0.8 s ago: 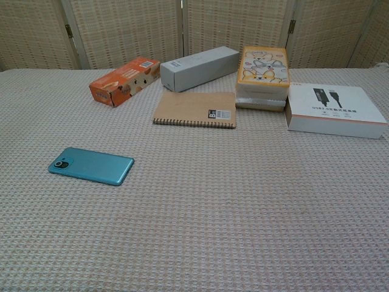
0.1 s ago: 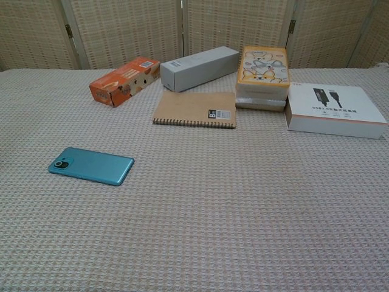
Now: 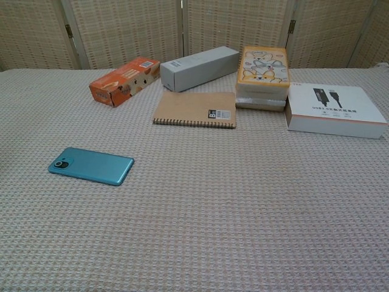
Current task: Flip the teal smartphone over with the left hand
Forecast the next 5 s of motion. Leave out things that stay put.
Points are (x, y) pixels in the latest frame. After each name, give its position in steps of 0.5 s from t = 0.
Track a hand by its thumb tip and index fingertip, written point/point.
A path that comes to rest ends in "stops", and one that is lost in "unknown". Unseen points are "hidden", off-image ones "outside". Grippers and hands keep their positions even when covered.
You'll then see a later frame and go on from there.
teal smartphone: (92, 166) (92, 166) (92, 166) (92, 166) (92, 166) (92, 166) (91, 166) (98, 161) (117, 137) (138, 131) (143, 135)
left robot hand: outside (8, 141)/(46, 97) (69, 166)/(105, 130) (89, 173)/(119, 139) (95, 184)/(125, 151) (100, 185)/(128, 153) (102, 185)/(127, 156) (109, 178)/(131, 149) (125, 149)/(145, 116) (146, 137)/(162, 104) (149, 128)/(156, 101)

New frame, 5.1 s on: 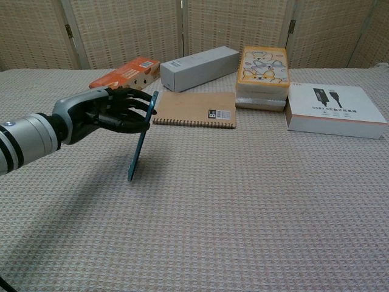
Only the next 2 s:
teal smartphone: (143, 136) (121, 131) (106, 144) (101, 152) (101, 153)
left robot hand: (149, 126)/(154, 101) (109, 120)/(113, 96) (70, 114)/(78, 88) (36, 110)/(48, 79) outside

